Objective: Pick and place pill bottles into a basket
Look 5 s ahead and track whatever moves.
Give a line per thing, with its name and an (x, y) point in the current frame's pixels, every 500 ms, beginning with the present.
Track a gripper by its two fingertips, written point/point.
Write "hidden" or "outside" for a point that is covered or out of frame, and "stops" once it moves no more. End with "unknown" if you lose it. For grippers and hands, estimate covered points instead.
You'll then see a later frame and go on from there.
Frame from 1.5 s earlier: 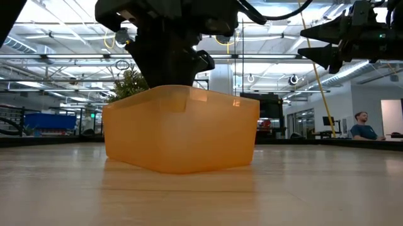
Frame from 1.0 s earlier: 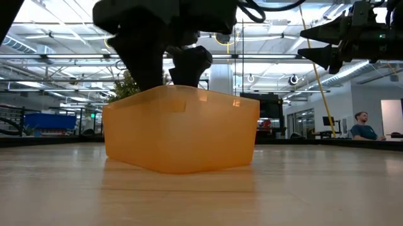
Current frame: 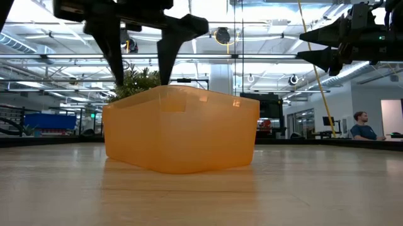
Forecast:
orange plastic basket: (181, 129) (178, 129) (175, 129) (172, 129) (170, 129) (168, 129) (163, 129) (155, 129) (148, 128) stops
robot's left gripper: (165, 85)/(126, 85) (170, 91)/(130, 90) (161, 119)/(119, 119) (158, 127)/(116, 125) (157, 127)/(114, 123) (159, 139)/(116, 136) (157, 150)/(118, 148) (144, 152)/(118, 150) (141, 150)/(114, 148) (151, 114)/(126, 112) (159, 98)/(139, 96)

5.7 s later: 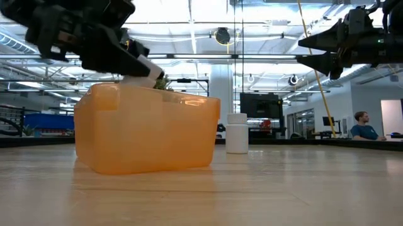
white pill bottle: (139, 82) (128, 89) (129, 97) (131, 104) (134, 107) hidden hidden hidden hidden hidden hidden
robot's left gripper: (164, 72)/(152, 69) (150, 74)/(140, 71) (141, 74)/(131, 70) (150, 92)/(141, 87) (150, 91)/(140, 86) (155, 97)/(138, 80) (154, 74)/(138, 55) (147, 27)/(136, 5) (114, 39)/(111, 27) (105, 67)/(101, 55) (105, 67)/(99, 53)
robot's right gripper: (299, 45)/(298, 61) (298, 46)/(298, 61) (298, 46)/(298, 61) (298, 46)/(298, 61) (298, 46)/(298, 61) (298, 46)/(298, 61) (298, 46)/(298, 61) (293, 53)/(296, 66) (281, 35)/(282, 49) (261, 43)/(265, 56) (242, 70)/(248, 82)

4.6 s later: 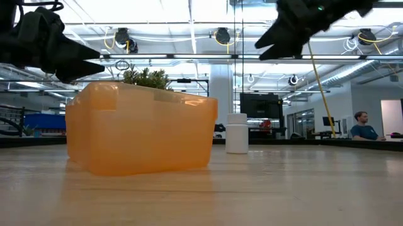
white pill bottle: (237, 134) (237, 134) (237, 134) (237, 134) (237, 134) (237, 132) (293, 141) (299, 141) (302, 142) (300, 142) (294, 141)
robot's right gripper: (256, 46)/(260, 57) (242, 81)/(247, 91) (238, 106)/(243, 114) (228, 112)/(234, 120) (229, 118)/(234, 125) (223, 116)/(225, 118) (226, 112)/(226, 112) (265, 92)/(266, 93) (288, 113)/(294, 115) (296, 125)/(303, 128) (298, 125)/(304, 128)

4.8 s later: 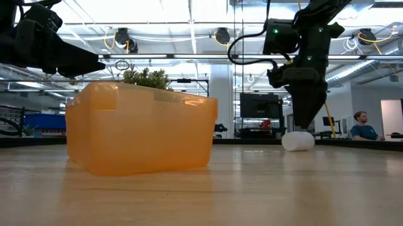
white pill bottle: (298, 141) (289, 141) (286, 141) (293, 141) (305, 141) (305, 141) (305, 141) (288, 137) (230, 73) (205, 63) (180, 53)
robot's left gripper: (106, 65)/(99, 57) (106, 65)/(99, 57) (106, 65)/(99, 57) (106, 65)/(99, 57) (106, 65)/(99, 57) (106, 65)/(99, 57) (106, 65)/(99, 57) (106, 65)/(99, 57) (106, 64)/(99, 58) (106, 54)/(100, 44) (108, 59)/(106, 45)
robot's right gripper: (297, 125)/(304, 128) (288, 123)/(295, 127) (254, 118)/(271, 127) (274, 128)/(284, 130) (316, 136)/(309, 137) (322, 152)/(316, 151) (306, 150)/(303, 150) (289, 147)/(286, 149) (223, 75)/(220, 81) (191, 69)/(190, 75) (162, 53)/(162, 61)

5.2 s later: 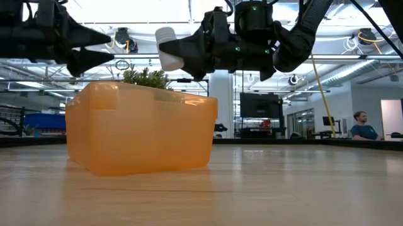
white pill bottle: (169, 50) (169, 50) (169, 51) (169, 51) (169, 52) (169, 53) (164, 48) (148, 38) (146, 54) (146, 80) (146, 97)
robot's left gripper: (115, 56)/(111, 40) (145, 52)/(142, 40) (170, 39)/(163, 27) (170, 36)/(165, 24) (176, 41)/(171, 30) (175, 41)/(172, 33) (172, 33)/(168, 28) (156, 18)/(148, 12) (154, 32)/(143, 24) (162, 62)/(150, 54) (162, 78)/(150, 71)
robot's right gripper: (159, 47)/(159, 55) (159, 48)/(159, 55) (159, 51)/(159, 58) (159, 50)/(159, 57) (159, 50)/(159, 57) (159, 50)/(159, 57) (161, 57)/(161, 64) (184, 52)/(188, 67) (216, 35)/(221, 49) stops

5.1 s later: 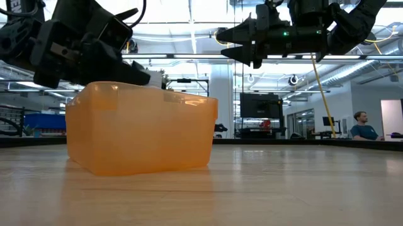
white pill bottle: (146, 102) (148, 111) hidden hidden hidden hidden hidden hidden hidden hidden hidden
robot's left gripper: (165, 81)/(152, 75) (169, 92)/(154, 87) (175, 95)/(150, 87) (179, 49)/(153, 31) (135, 38)/(124, 28) (113, 71)/(104, 63) (111, 81)/(105, 75) (111, 79)/(106, 74) (112, 71)/(105, 63) stops
robot's right gripper: (216, 37)/(221, 52) (216, 37)/(221, 52) (216, 38)/(221, 52) (217, 37)/(222, 52) (236, 16)/(239, 31) (272, 20)/(275, 31) (313, 22)/(308, 35) (365, 1)/(359, 32) outside outside outside

